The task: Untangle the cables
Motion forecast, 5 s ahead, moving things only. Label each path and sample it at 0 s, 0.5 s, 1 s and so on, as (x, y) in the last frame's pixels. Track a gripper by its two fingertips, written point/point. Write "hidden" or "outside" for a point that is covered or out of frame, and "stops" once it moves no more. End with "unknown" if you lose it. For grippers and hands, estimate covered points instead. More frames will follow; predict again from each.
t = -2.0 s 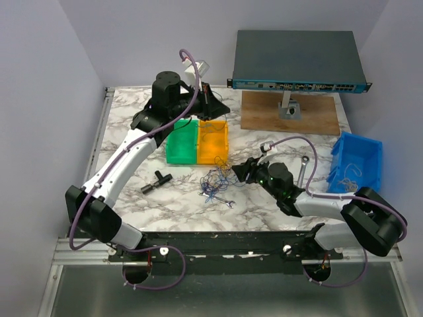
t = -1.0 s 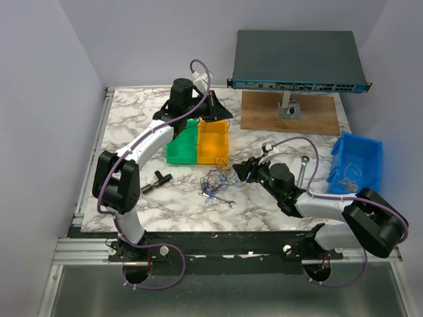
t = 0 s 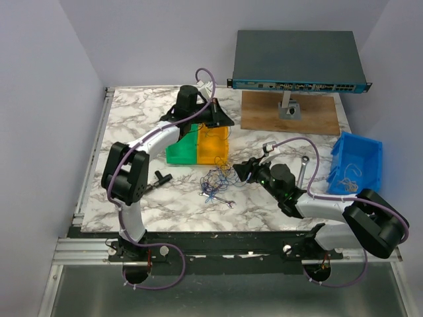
thin blue cable: (218, 131) (217, 114) (221, 121) (226, 125) (212, 129) (208, 136) (210, 144) (211, 143) hidden hidden (211, 143)
thin yellow cable: (223, 169) (223, 169) (223, 169) (223, 169) (223, 169) (223, 169) (223, 169) (223, 169) (223, 169) (227, 170) (236, 168)
robot's left gripper: (233, 122)/(233, 122) (232, 107)/(232, 107) (236, 101)/(236, 101) (243, 115)/(243, 115) (219, 123)/(219, 123) (218, 133)/(218, 133) (211, 142)/(218, 143) (205, 133)/(221, 137) (211, 160)/(225, 165) (223, 161)/(230, 162) (220, 172)/(220, 172)
robot's right gripper: (234, 165)/(242, 162) (234, 164)/(242, 162) (234, 164)/(242, 162) (234, 164)/(242, 161) (234, 164)/(242, 161) (235, 163)/(243, 161) (235, 163)/(243, 161) (234, 163)/(244, 161) (237, 165)/(244, 164) (241, 164)/(242, 164) (261, 161)/(261, 161)

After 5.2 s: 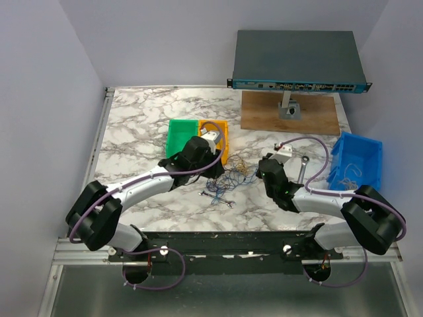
thin yellow cable: (239, 167) (239, 167) (214, 169) (197, 174) (205, 179) (217, 181) (224, 157) (195, 152) (191, 150) (188, 150) (190, 153)
thin black cable: (228, 173) (228, 174) (217, 172) (207, 175) (209, 183) (214, 190) (232, 164) (238, 160) (242, 168) (240, 170) (236, 172)
tangled bundle of thin cables: (229, 179) (229, 179) (219, 176) (214, 179) (214, 186) (217, 192) (233, 172) (246, 171) (249, 176) (245, 177) (241, 178)
robot's left gripper: (218, 169)/(224, 171) (222, 172)/(231, 175) (201, 165)/(201, 165) (185, 161)/(185, 161) (206, 165)/(206, 165) (232, 173)/(232, 173) (212, 145)/(212, 145) (164, 146)/(164, 146) (177, 138)/(177, 138) (183, 140)/(183, 140) (183, 137)/(183, 137)
robot's right gripper: (261, 161)/(261, 161) (260, 160)/(260, 160) (283, 163)/(283, 163) (286, 163)/(287, 164) (231, 175)/(243, 166) (225, 183)/(233, 172) (247, 158)/(247, 158) (273, 157)/(274, 157) (275, 160)/(289, 168) (246, 163)/(260, 160) (222, 177)/(231, 169)

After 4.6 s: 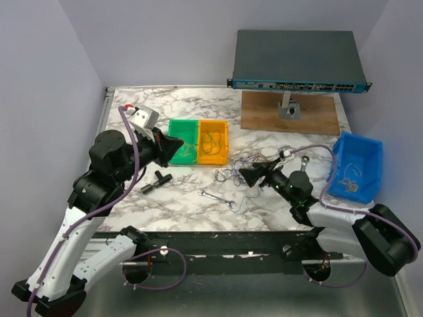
thin yellow cable: (187, 150) (191, 154) (195, 158) (202, 162) (224, 176) (225, 181) (213, 161) (200, 142) (194, 135) (215, 138) (241, 139)
thin black cable: (239, 170) (236, 173) (232, 175) (230, 176) (230, 176) (230, 176) (231, 177) (231, 179) (233, 177) stops
tangled bundle of thin cables: (243, 176) (241, 179) (239, 181) (237, 183) stops
robot's left gripper: (183, 140)/(183, 140) (182, 134)/(182, 134) (190, 146)/(190, 146) (215, 159)/(215, 159) (224, 164)/(226, 165) (232, 167)/(233, 167) (231, 159)/(231, 159) (211, 127)/(211, 127) (194, 121)/(194, 121) (224, 123)/(224, 123) (243, 136)/(243, 136)
robot's right gripper: (239, 169)/(252, 164) (221, 175)/(229, 169) (226, 168)/(227, 168) (224, 174)/(224, 174) (223, 179)/(223, 178) (222, 180)/(222, 179) (220, 182)/(224, 176) (228, 169)/(236, 166) (244, 161)/(253, 160) (250, 158)/(263, 158) (236, 157)/(247, 146)

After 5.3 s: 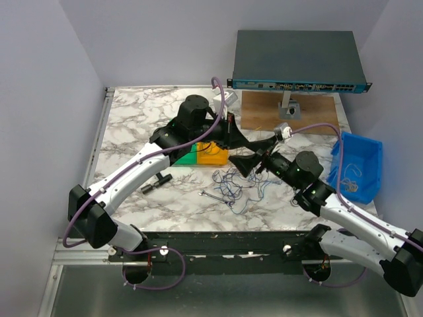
thin yellow cable: (252, 139) (251, 151) hidden hidden (362, 168) hidden (357, 174) stops
robot's left gripper: (249, 143)/(249, 143) (251, 150)/(251, 150) (244, 149)/(253, 153) (220, 147)/(231, 153) (214, 154)/(226, 160) (211, 152)/(224, 158) (210, 160)/(223, 166) (215, 180)/(228, 185) (217, 183)/(229, 187) (214, 180)/(226, 184) (215, 174)/(226, 182)
robot's right gripper: (230, 157)/(245, 144) (236, 155)/(240, 151) (246, 155)/(246, 154) (305, 138)/(306, 138) (375, 152)/(375, 153) (366, 154)/(372, 170) (327, 128)/(343, 147) (259, 151)/(275, 154) (245, 181)/(256, 182) (235, 190)/(237, 191) (232, 174)/(232, 174)

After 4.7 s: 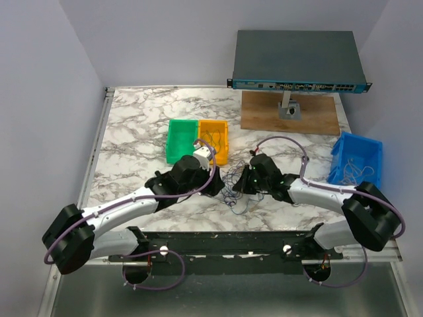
thin black cable: (237, 176) (240, 174) (241, 174) (235, 171) (228, 166) (227, 166) (212, 155) (209, 161) (207, 162) (203, 158) (202, 144)
tangled bundle of thin cables: (241, 186) (246, 185) (249, 184) (243, 183) (237, 181) (238, 182) (238, 178) (226, 178) (223, 181) (223, 185) (219, 188)
robot's left gripper: (213, 179)/(224, 184) (219, 168)/(231, 180) (233, 163)/(241, 175) (240, 168)/(240, 168) (236, 160)/(236, 160) (236, 160)/(236, 160) (197, 126)/(197, 126) (188, 133)/(188, 133) (197, 134)/(197, 134) (202, 133)/(202, 133) (193, 103)/(193, 103)
robot's right gripper: (234, 188)/(234, 188) (232, 166)/(233, 166) (229, 162)/(229, 161) (241, 165)/(253, 162) (232, 184)/(240, 178) (230, 179)/(230, 179) (259, 183)/(259, 183) (257, 178)/(277, 183) (216, 174)/(232, 163) (193, 162)/(205, 147) (229, 184)/(230, 184)

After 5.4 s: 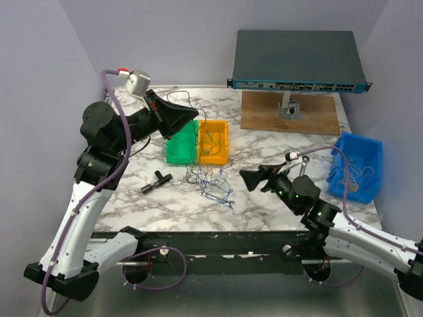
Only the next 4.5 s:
thin black cable: (198, 144) (199, 145) (201, 137) (202, 128) (200, 134) (198, 143) (197, 152) (197, 158) stops
tangled bundle of thin cables: (214, 185) (215, 185) (232, 186) (248, 187) (268, 187) (267, 191) (259, 196) (255, 197) stops
robot's left gripper: (197, 110)/(197, 110) (206, 115)/(206, 115) (202, 105)/(202, 105) (182, 95)/(182, 95) (142, 95)/(142, 95) (155, 97)/(155, 97) (178, 104)/(178, 104) (191, 114)/(191, 114) (190, 114)/(190, 114) (182, 106)/(182, 106)
robot's right gripper: (240, 171)/(258, 166) (197, 163)/(211, 145) (210, 184)/(212, 183) (257, 178)/(262, 179) (286, 180)/(290, 183) (276, 173)/(295, 183) (248, 171)/(268, 168) (205, 168)/(217, 156) (186, 162)/(197, 152) (199, 156)/(200, 156)

